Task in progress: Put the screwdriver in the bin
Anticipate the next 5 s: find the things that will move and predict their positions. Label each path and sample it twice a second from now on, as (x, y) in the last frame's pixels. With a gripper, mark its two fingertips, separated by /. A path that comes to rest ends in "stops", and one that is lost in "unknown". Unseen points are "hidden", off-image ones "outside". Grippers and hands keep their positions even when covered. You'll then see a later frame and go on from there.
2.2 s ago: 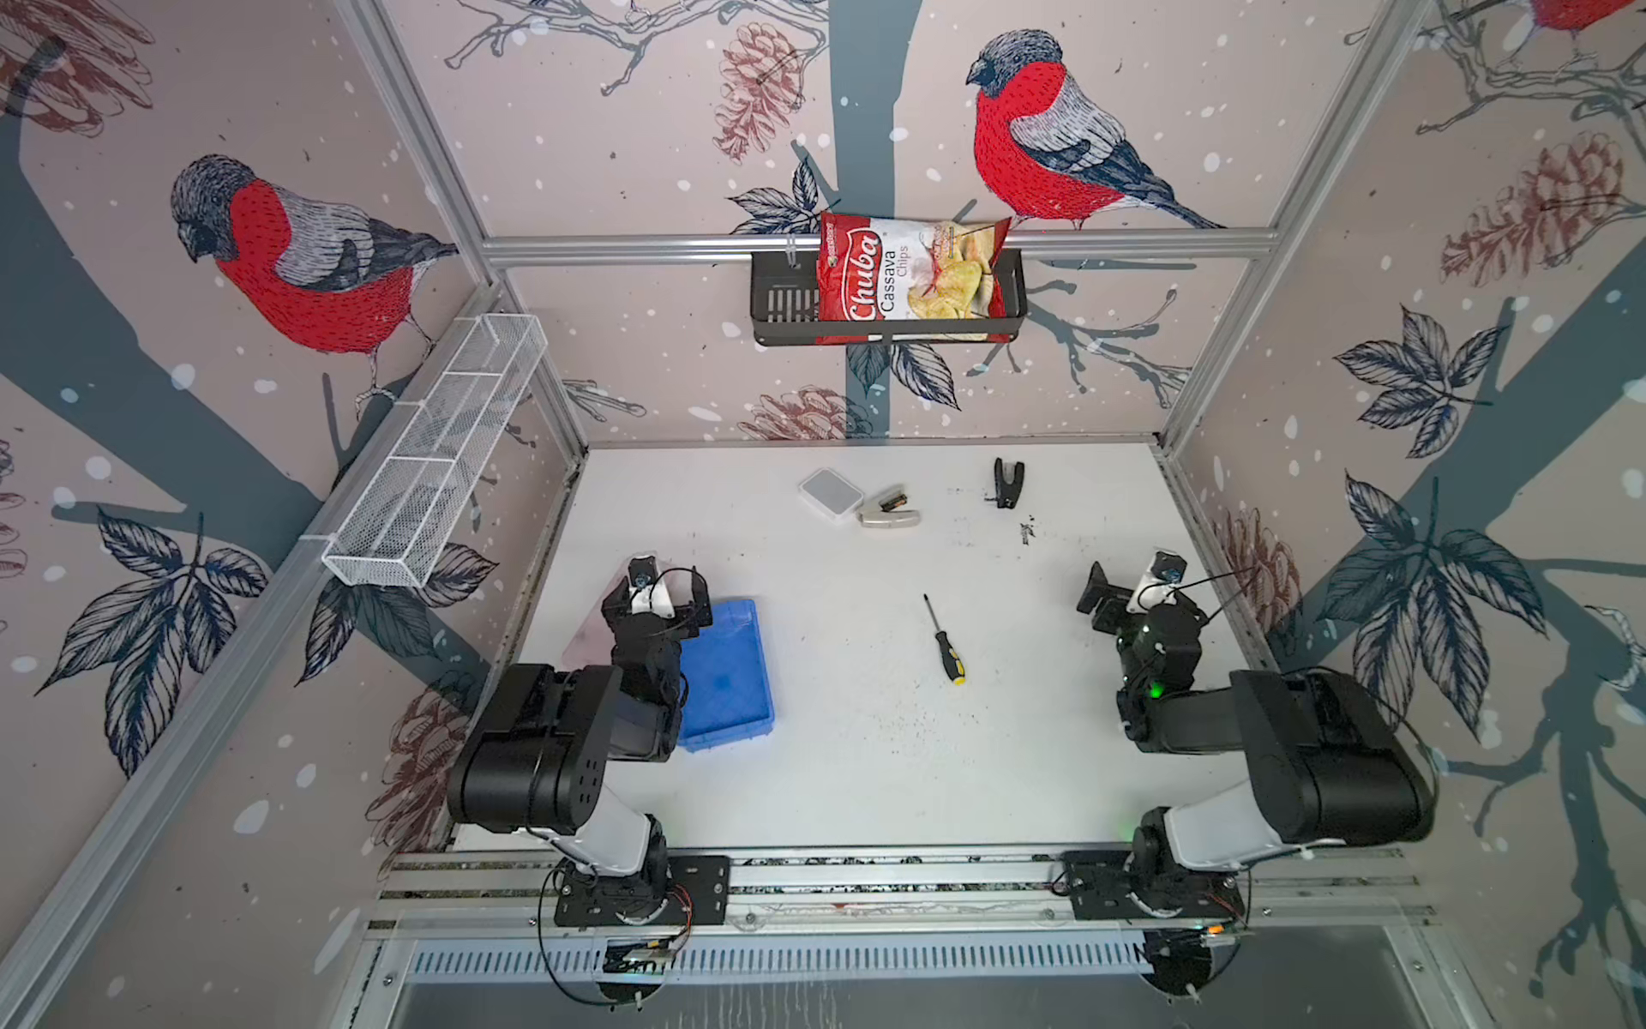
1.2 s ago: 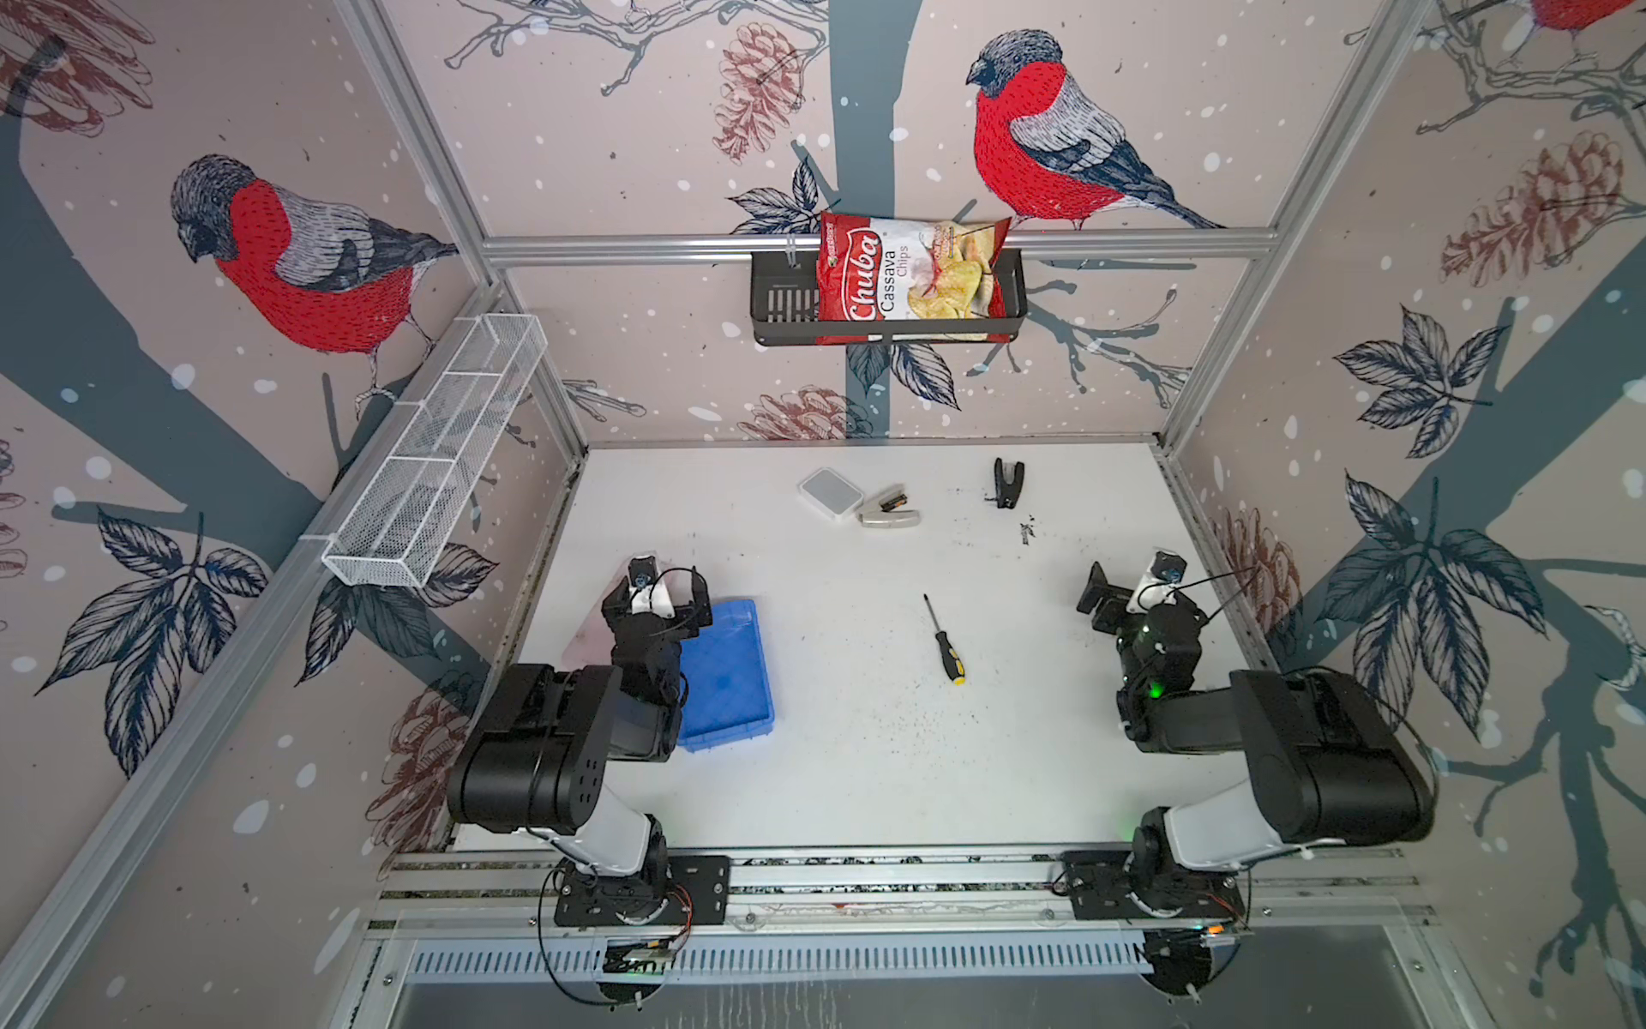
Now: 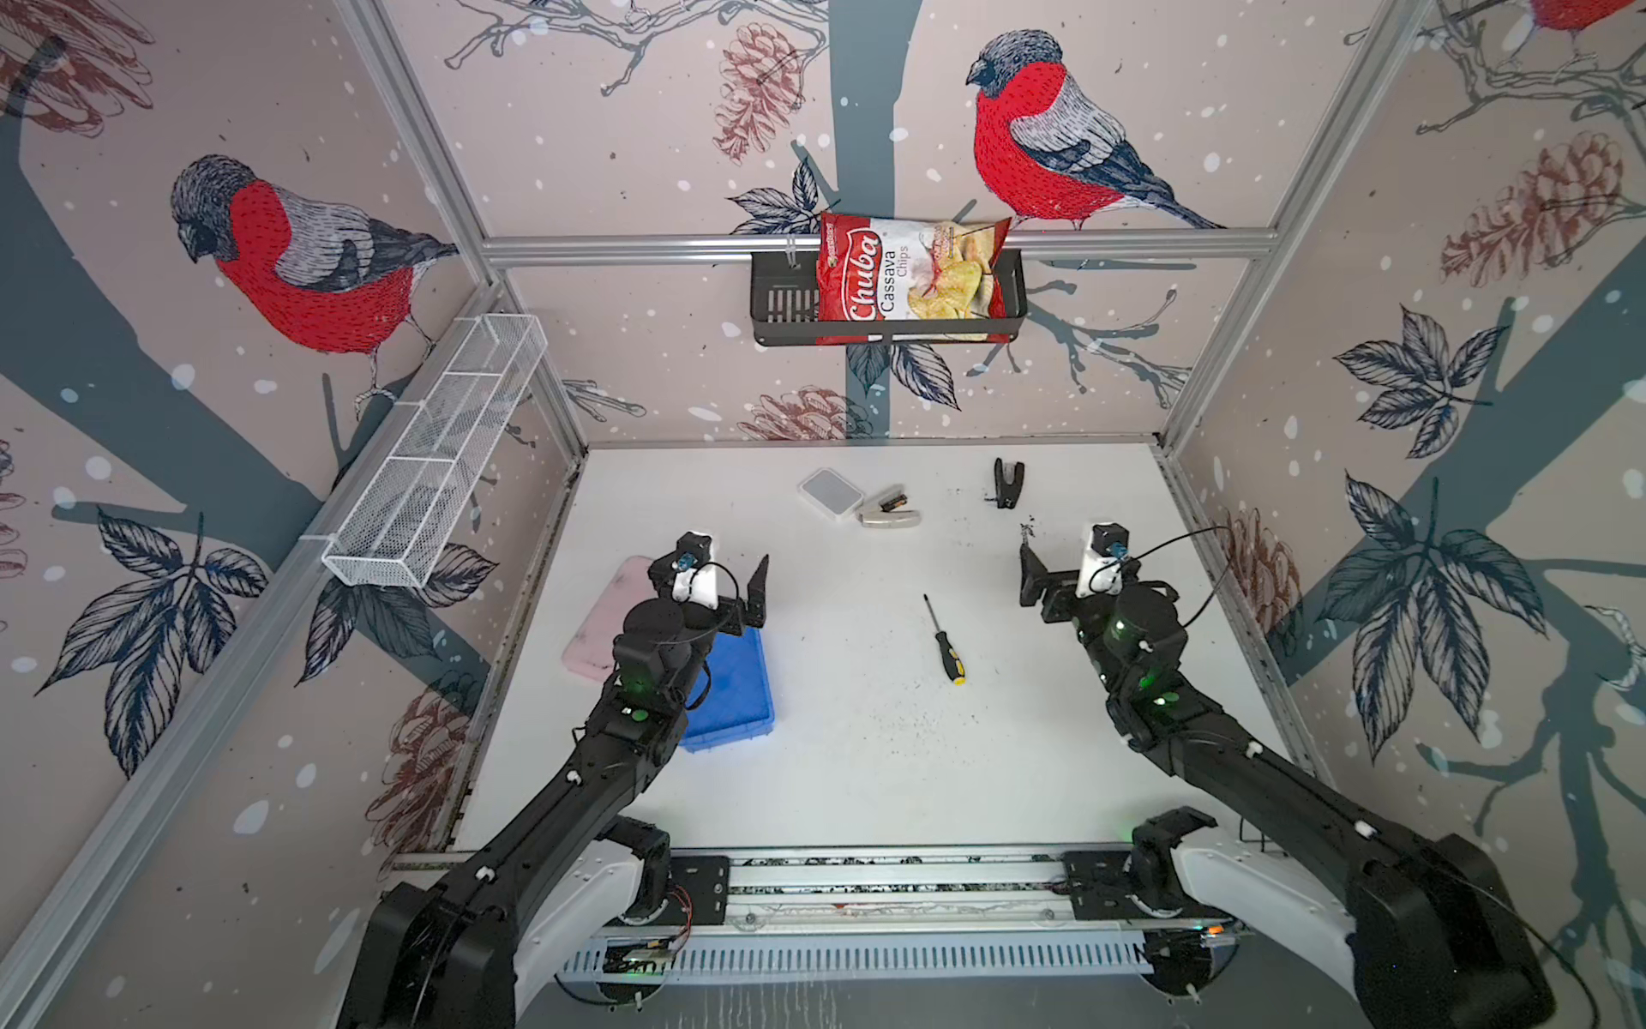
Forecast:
black and yellow screwdriver: (944, 641) (944, 641) (944, 641) (944, 641) (944, 641) (944, 631) (944, 593) (938, 553) (924, 546) stops
left gripper: (684, 545)/(766, 556) (774, 581)/(850, 614) (806, 625)/(867, 666) (809, 634)/(869, 677) (808, 638)/(868, 680) (807, 632)/(867, 671) (816, 592)/(876, 623) (859, 543)/(904, 563) (907, 533)/(927, 549) stops
right gripper: (1024, 540)/(1098, 540) (944, 599)/(1008, 584) (924, 660)/(974, 647) (931, 663)/(970, 651) (938, 660)/(961, 652) (941, 651)/(958, 646) (941, 619)/(958, 614) (936, 586)/(952, 579) (925, 581)/(940, 571) stops

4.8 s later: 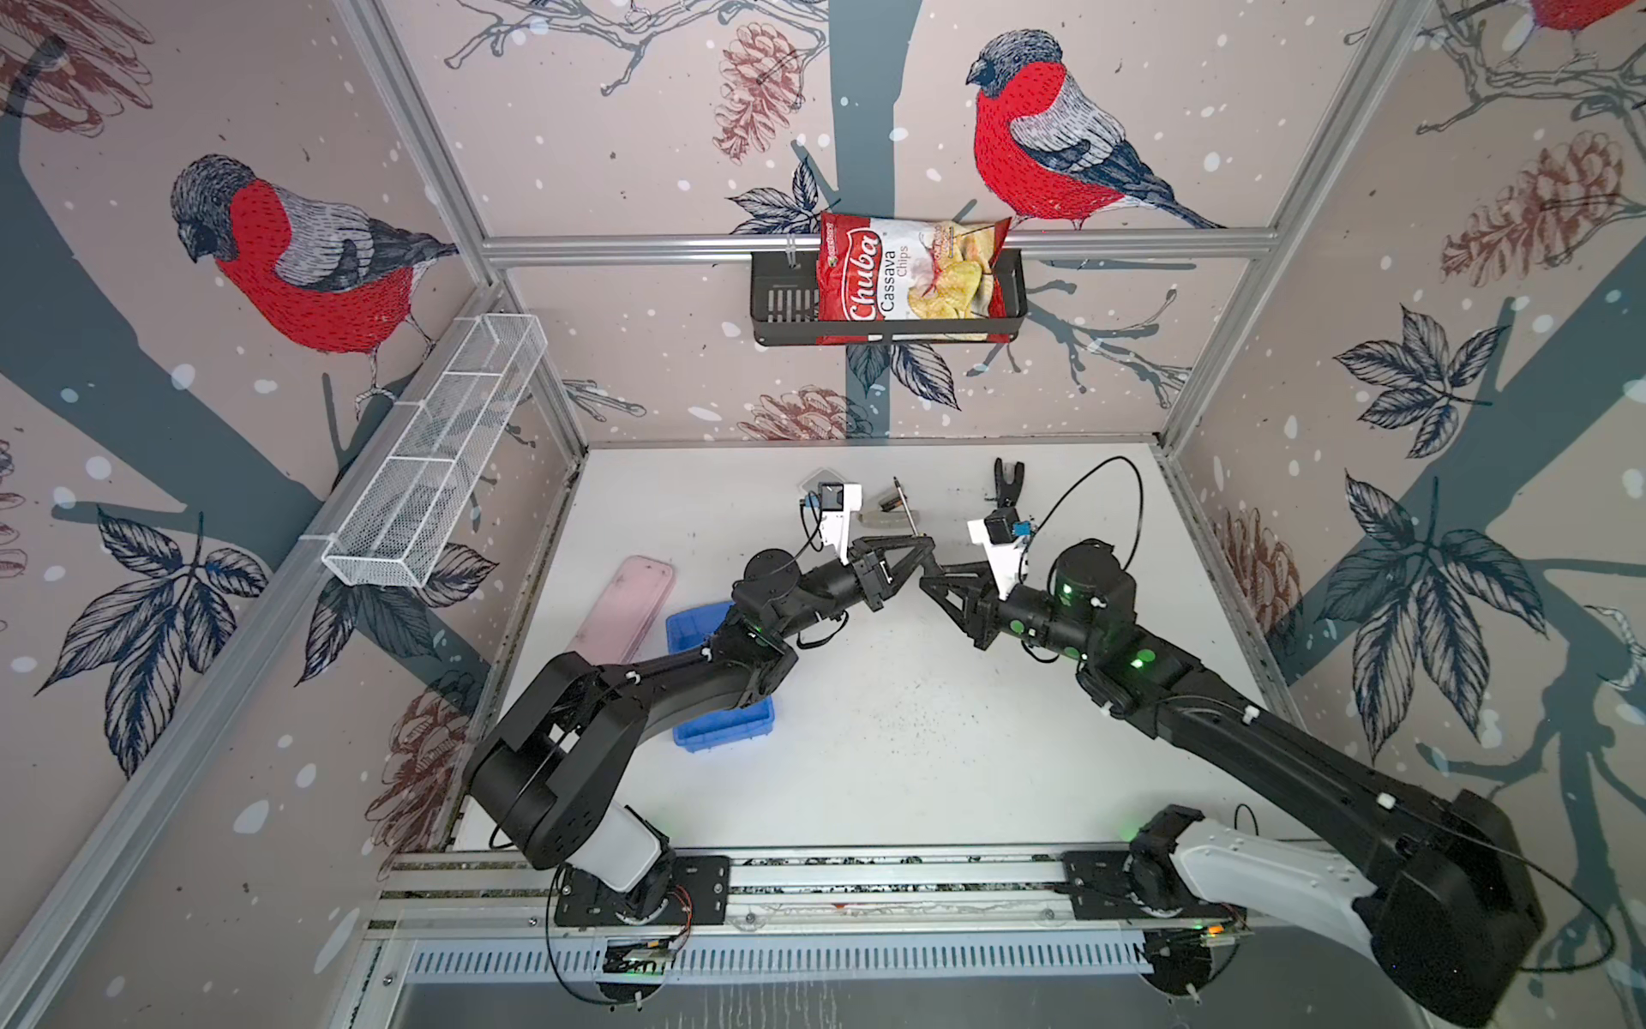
black and yellow screwdriver: (918, 543) (900, 540) (820, 556) (733, 641) (726, 672) stops
left gripper: (918, 535)/(931, 543) (903, 533)/(913, 540) (823, 551)/(833, 558) (733, 641)/(743, 651) (724, 678)/(736, 680) (721, 686)/(738, 681) (717, 685)/(744, 672) (695, 632)/(750, 623) (668, 559)/(738, 554) (623, 581)/(702, 573) (621, 594)/(697, 585)
right gripper: (921, 579)/(936, 563) (905, 602)/(944, 556) (862, 651)/(895, 584) (833, 671)/(864, 602) (828, 676)/(858, 606) (827, 684)/(853, 615) (824, 690)/(844, 620) (838, 659)/(869, 593) (928, 577)/(977, 535) (1057, 539)/(1126, 544) (1081, 570)/(1149, 576)

